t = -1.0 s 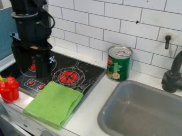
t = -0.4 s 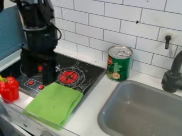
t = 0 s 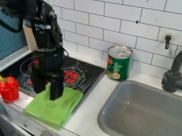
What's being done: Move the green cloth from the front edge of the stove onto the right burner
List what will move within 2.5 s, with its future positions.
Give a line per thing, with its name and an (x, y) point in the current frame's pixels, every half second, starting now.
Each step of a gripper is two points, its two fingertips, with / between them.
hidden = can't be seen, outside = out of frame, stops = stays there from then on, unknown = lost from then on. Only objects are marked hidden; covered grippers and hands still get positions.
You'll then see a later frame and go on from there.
green cloth: (53, 104) (55, 103) (65, 96) (66, 85) (64, 74) (63, 78)
black robot gripper: (39, 93)/(55, 99) (44, 96)/(61, 103) (59, 89)/(74, 95) (65, 80)/(80, 86) (63, 66)/(77, 72) (63, 67)/(77, 72)

